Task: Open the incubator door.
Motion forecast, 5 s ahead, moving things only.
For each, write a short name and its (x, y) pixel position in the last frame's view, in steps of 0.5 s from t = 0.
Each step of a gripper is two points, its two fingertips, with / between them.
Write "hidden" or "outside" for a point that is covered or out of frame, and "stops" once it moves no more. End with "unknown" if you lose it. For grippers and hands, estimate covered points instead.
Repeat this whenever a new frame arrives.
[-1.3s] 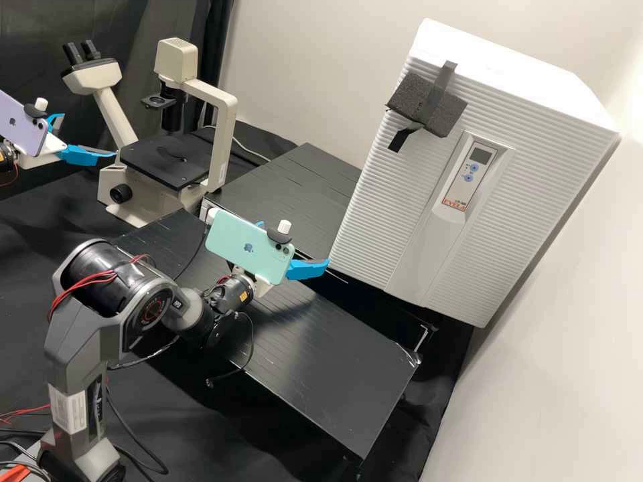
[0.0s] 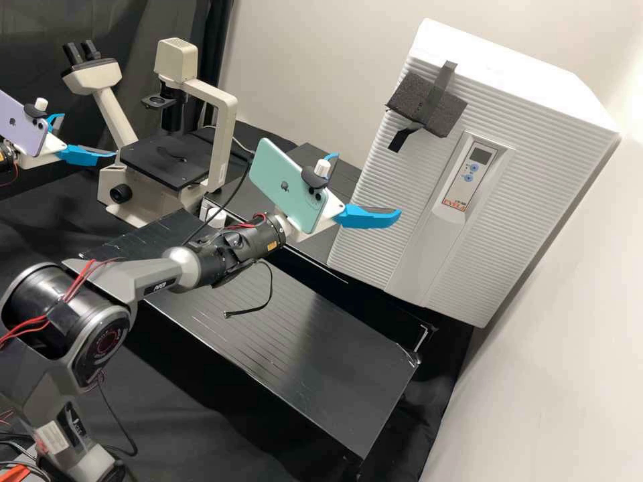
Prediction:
white ribbed incubator door: (461, 192) (461, 192) (461, 192) (461, 192) (461, 192) (461, 192) (461, 193) (461, 194) (462, 200) (464, 207) (469, 213)
robot's right gripper: (393, 221)/(329, 160) (400, 206)/(336, 148) (407, 219)/(346, 161) (401, 205)/(366, 170) (401, 206)/(365, 171) (398, 206)/(363, 172) (397, 206)/(361, 173) (398, 211)/(360, 178) (398, 228)/(358, 192) (407, 273)/(343, 201) (407, 304)/(354, 226)

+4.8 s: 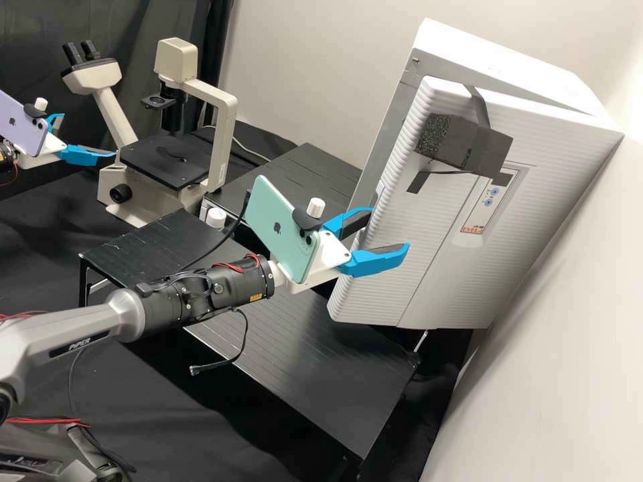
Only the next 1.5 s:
white ribbed incubator door: (466, 210) (474, 218) (490, 235) (486, 233)
robot's right gripper: (407, 291)/(350, 216) (408, 329)/(364, 238) (402, 386)/(388, 270) (380, 344)/(354, 232)

